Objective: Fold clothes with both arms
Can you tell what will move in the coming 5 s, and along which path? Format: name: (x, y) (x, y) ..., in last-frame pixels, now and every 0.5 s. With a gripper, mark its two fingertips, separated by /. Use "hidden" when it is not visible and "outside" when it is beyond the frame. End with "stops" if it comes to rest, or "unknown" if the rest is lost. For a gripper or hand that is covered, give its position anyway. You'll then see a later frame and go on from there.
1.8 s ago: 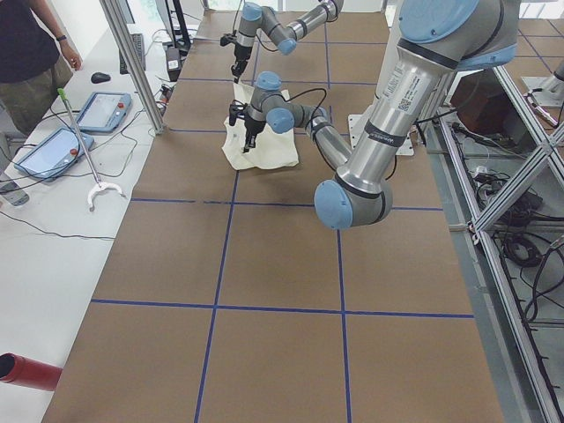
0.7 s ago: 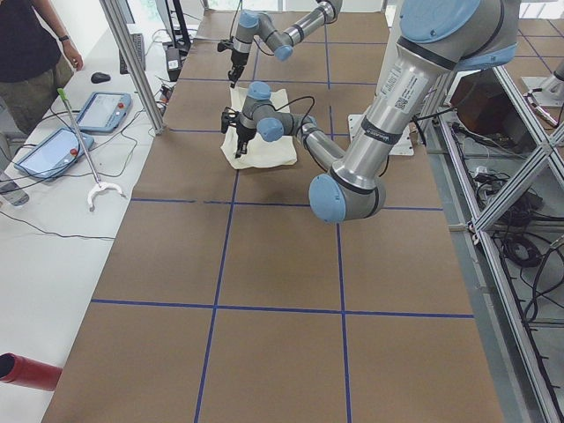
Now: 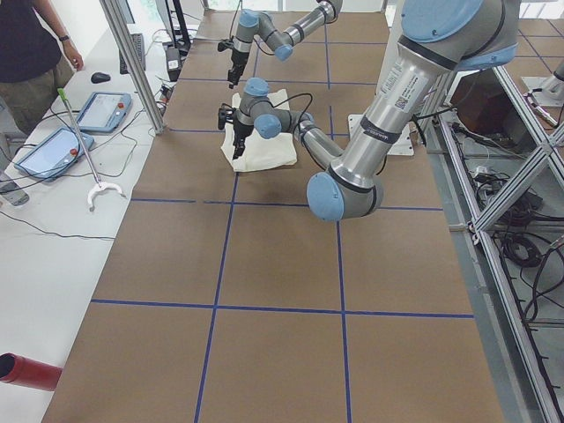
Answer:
cream-colored garment: (258, 130) (258, 130) (258, 130) (258, 130) (258, 130) (258, 130) (264, 127) (286, 115) (296, 112) stops
robot's left gripper: (235, 158)/(235, 146) (234, 150)/(234, 133) (235, 146)/(236, 129) (236, 145)/(236, 128) (235, 145)/(236, 128) (235, 145)/(236, 128) (235, 146)/(236, 129) (236, 146)/(236, 129) (237, 146)/(237, 129) (266, 142)/(262, 125) (301, 144)/(292, 129)
robot's right gripper: (232, 89)/(236, 86) (249, 83)/(256, 78) (270, 92)/(277, 85) (278, 97)/(285, 89) (281, 99)/(289, 91) (285, 99)/(287, 97) (289, 94)/(290, 93) (325, 81)/(325, 81) (343, 82)/(343, 81) (323, 79)/(328, 74) (301, 69)/(309, 65)

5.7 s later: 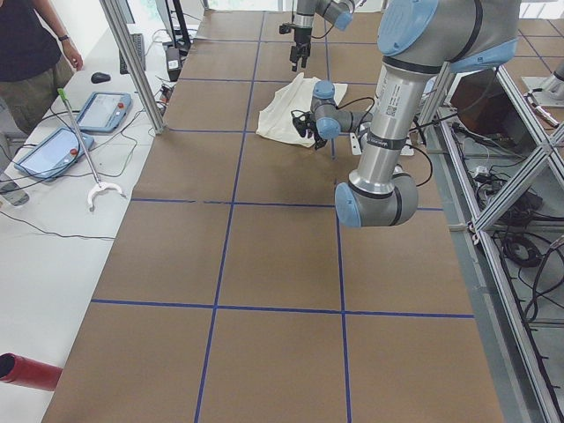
cream-colored garment: (300, 111) (300, 111) (299, 111) (294, 113) (282, 118) (270, 124) (258, 130) stops
robot's left gripper: (316, 148)/(310, 137) (310, 147)/(305, 139) (307, 144)/(307, 143) (288, 142)/(288, 142) (244, 150)/(244, 150) (210, 142)/(210, 142) (201, 134)/(201, 133) (191, 139)/(194, 124) (203, 143)/(208, 126) (217, 137)/(222, 120) (219, 138)/(224, 121)
robot's right gripper: (295, 73)/(303, 69) (294, 73)/(303, 69) (294, 73)/(303, 69) (294, 73)/(302, 69) (294, 73)/(302, 69) (293, 72)/(301, 69) (291, 75)/(300, 71) (287, 79)/(295, 74) (293, 96)/(298, 85) (312, 114)/(311, 101) (314, 125)/(311, 111)

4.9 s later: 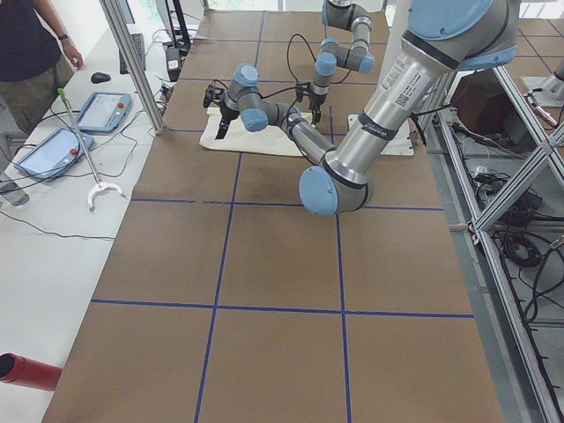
robot's left gripper: (218, 138)/(224, 121) (220, 138)/(226, 121) (222, 139)/(227, 122) (223, 139)/(228, 122) (223, 139)/(228, 122) (223, 137)/(229, 121) (228, 137)/(233, 120) stops
robot's right gripper: (314, 124)/(311, 110) (314, 122)/(311, 107) (312, 120)/(309, 105) (310, 120)/(307, 106) (309, 119)/(306, 105) (307, 117)/(305, 102) (304, 110)/(302, 95) (299, 104)/(297, 90) (288, 105)/(286, 91) (283, 117)/(281, 103) (284, 117)/(283, 103)

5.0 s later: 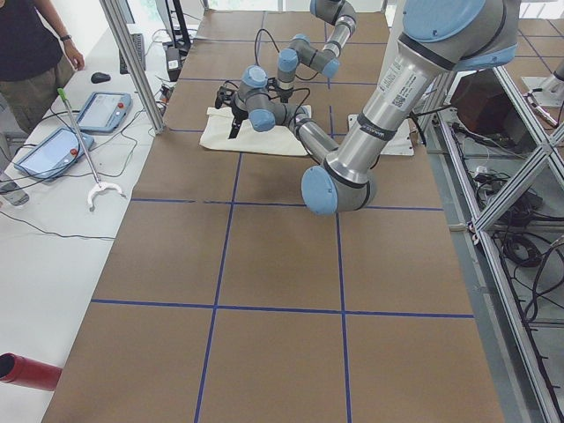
robot's left gripper: (232, 137)/(237, 120) (232, 137)/(237, 120) (232, 135)/(237, 118) (232, 135)/(237, 118) (235, 132)/(240, 115) (236, 124)/(242, 106) (236, 124)/(242, 106) (236, 124)/(242, 106) (236, 124)/(242, 107) (246, 128)/(249, 110) (270, 138)/(267, 120)
robot's right gripper: (284, 117)/(283, 103) (283, 115)/(282, 100) (280, 108)/(279, 93) (277, 102)/(277, 88) (268, 100)/(268, 86) (251, 105)/(251, 91) (247, 110)/(247, 96) (241, 109)/(242, 94) (234, 102)/(235, 88) (238, 96)/(239, 83) (262, 79)/(265, 69)

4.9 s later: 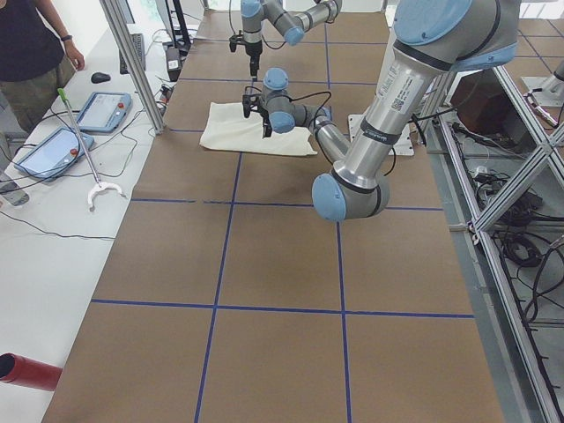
robot's left gripper: (266, 136)/(264, 117) (293, 150)/(285, 133) (315, 154)/(305, 139) (316, 156)/(306, 143) (314, 156)/(305, 145) (313, 155)/(306, 147) (308, 152)/(307, 151) (310, 148)/(310, 148) (318, 141)/(317, 141) stops
robot's right gripper: (257, 82)/(259, 71) (276, 80)/(280, 71) (280, 84)/(285, 75) (281, 85)/(285, 75) (281, 85)/(285, 75) (281, 84)/(285, 75) (280, 84)/(285, 75) (282, 86)/(287, 76) (291, 97)/(299, 89) (301, 109)/(310, 101) (304, 117)/(315, 109)

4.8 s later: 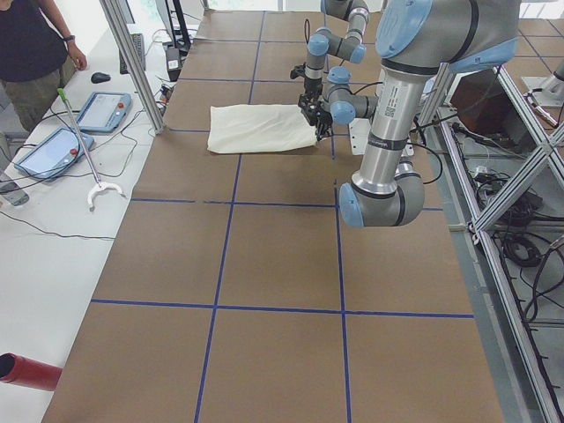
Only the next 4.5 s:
cream-colored garment: (264, 129) (264, 129) (264, 129) (264, 129) (264, 129) (264, 128) (264, 128) (265, 128) (269, 127) (291, 127)
robot's left gripper: (319, 140)/(318, 139) (318, 139)/(318, 138) (318, 139)/(318, 138) (318, 138)/(317, 138) (318, 137)/(317, 137) (317, 137)/(317, 136) (317, 137)/(317, 136) (317, 136)/(317, 135) (320, 131)/(320, 131) (336, 125)/(336, 125)
robot's right gripper: (304, 114)/(314, 105) (306, 119)/(316, 110) (309, 121)/(319, 112) (309, 122)/(319, 113) (308, 123)/(319, 114) (308, 122)/(316, 115) (309, 120)/(313, 117) (309, 119)/(309, 119) (314, 115)/(314, 115) (335, 109)/(336, 108)

